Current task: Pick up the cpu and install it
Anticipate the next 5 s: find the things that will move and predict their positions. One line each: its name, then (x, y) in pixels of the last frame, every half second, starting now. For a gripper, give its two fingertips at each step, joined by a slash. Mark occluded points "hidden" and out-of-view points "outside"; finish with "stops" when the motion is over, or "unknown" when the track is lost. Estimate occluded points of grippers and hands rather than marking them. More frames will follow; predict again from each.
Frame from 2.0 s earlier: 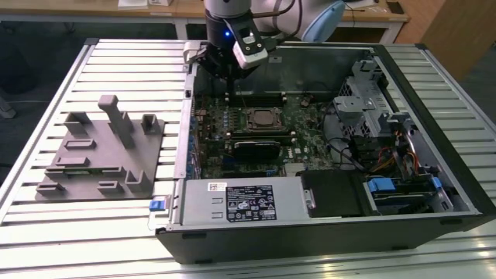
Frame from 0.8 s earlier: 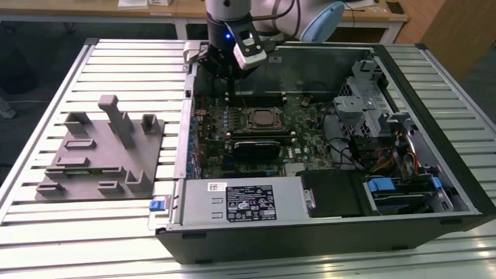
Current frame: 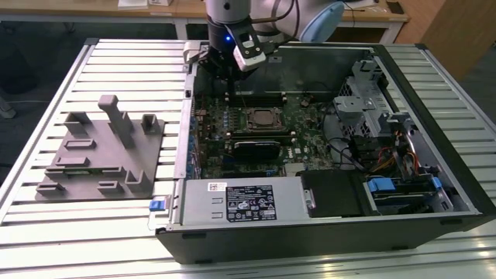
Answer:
thin metal CPU socket lever: (243, 98) (243, 98) (243, 98) (246, 97) (248, 97) (251, 99) (255, 100) (258, 101) stops
gripper: (231, 95)/(231, 95) (232, 94)/(231, 94) (234, 93)/(234, 93) (239, 93)/(239, 93) (245, 94)/(245, 94) (250, 94)/(250, 94) (251, 94)/(251, 94) (251, 92)/(250, 92) (251, 92)/(250, 92) (252, 93)/(252, 93) (255, 96)/(255, 96)

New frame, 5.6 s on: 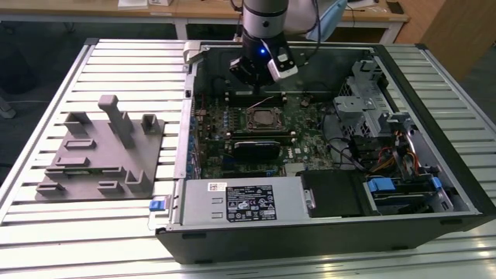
gripper: (256, 97)/(255, 97) (258, 99)/(257, 99) (259, 100)/(258, 100) (260, 100)/(259, 100) (261, 101)/(261, 101) (264, 102)/(263, 102) (265, 102)/(265, 102) (266, 104)/(266, 104) stops

